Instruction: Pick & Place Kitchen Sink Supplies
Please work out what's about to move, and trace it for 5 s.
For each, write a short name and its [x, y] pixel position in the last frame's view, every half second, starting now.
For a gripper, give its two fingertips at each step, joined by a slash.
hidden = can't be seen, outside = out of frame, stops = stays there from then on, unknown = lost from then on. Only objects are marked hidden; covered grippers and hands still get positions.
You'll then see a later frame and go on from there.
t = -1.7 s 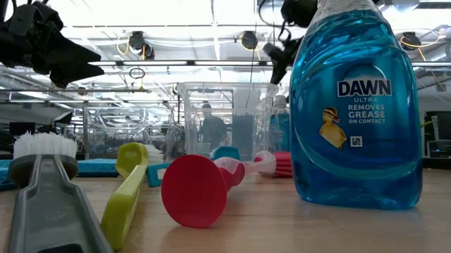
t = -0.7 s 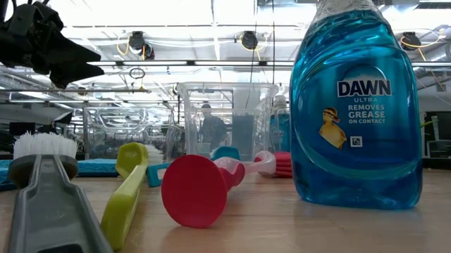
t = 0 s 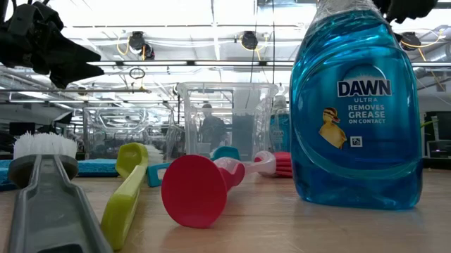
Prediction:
blue Dawn dish soap bottle: hidden hidden hidden hidden hidden hidden hidden hidden hidden [323, 1] [317, 16]
robot's right gripper: [387, 19]/[366, 55] [345, 28]/[333, 58] [322, 45]/[318, 70] [319, 65]/[318, 87] [310, 83]/[312, 102] [308, 84]/[312, 105] [304, 87]/[309, 102] [306, 80]/[310, 93] [322, 1]/[320, 23] outside outside

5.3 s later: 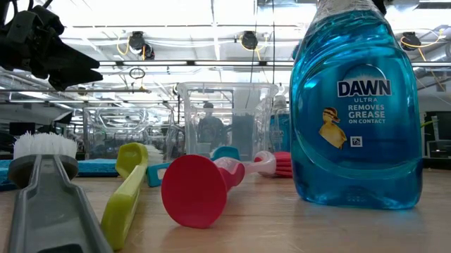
robot's right gripper: [326, 1]/[329, 14] [330, 34]/[336, 42] [329, 61]/[336, 68] [328, 89]/[335, 95] [327, 101]/[334, 108] [324, 102]/[334, 110] [321, 97]/[331, 107] [312, 53]/[317, 67] outside/[315, 21] outside outside

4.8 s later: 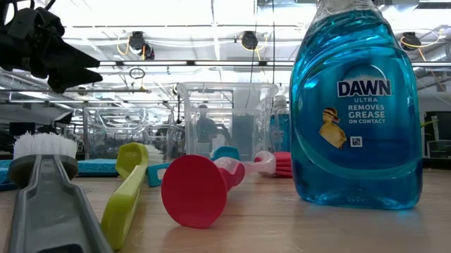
robot's left gripper: [105, 78]/[101, 64] [105, 78]/[100, 65] [99, 80]/[87, 65] stops
robot's right gripper: outside outside outside outside outside outside/[327, 10] outside/[336, 32] outside/[329, 49] outside/[317, 68] outside/[303, 70] [329, 12]/[301, 60]

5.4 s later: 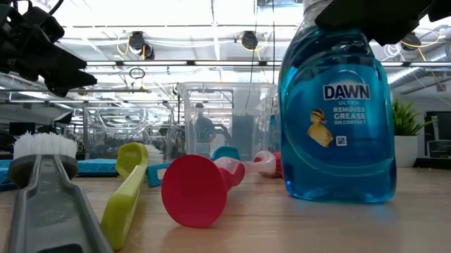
blue Dawn dish soap bottle: [336, 100] [332, 4] hidden [283, 25] [290, 48] [302, 87] [301, 112] [297, 119] [297, 120] stops
robot's left gripper: [99, 81]/[87, 66] [99, 81]/[87, 66] [99, 81]/[87, 66] [99, 81]/[87, 66] [100, 81]/[89, 68] [103, 82]/[96, 71] stops
robot's right gripper: [310, 28]/[294, 59] outside outside outside [291, 30]/[296, 40] [292, 74]/[300, 79] [284, 94]/[293, 97] [288, 105]/[297, 110] [285, 104]/[292, 110] stops

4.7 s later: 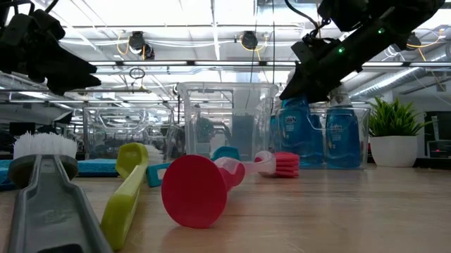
robot's left gripper: [103, 82]/[97, 71] [103, 82]/[97, 71] [103, 82]/[97, 71] [103, 82]/[97, 71] [103, 82]/[97, 70] [103, 82]/[97, 70] [104, 78]/[99, 66] [109, 43]/[104, 27] [118, 31]/[113, 17] [118, 28]/[109, 10] [36, 55]/[38, 33]
robot's right gripper: [284, 105]/[293, 111] [282, 104]/[293, 113] [281, 86]/[291, 96] [290, 37]/[296, 51] [303, 8]/[302, 14] [313, 3]/[313, 3] [334, 20]/[334, 21] [342, 35]/[342, 35] stops

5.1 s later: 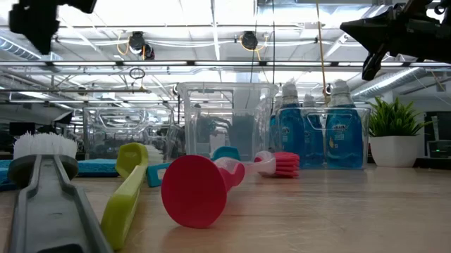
blue sponge: [11, 168] [11, 168] [11, 168] [11, 168] [11, 168] [11, 168] [11, 168] [10, 167] [9, 166] [11, 154] [19, 125]
robot's left gripper: [53, 57]/[56, 35] [56, 72]/[67, 57] outside outside/[6, 125] outside outside outside outside outside outside outside

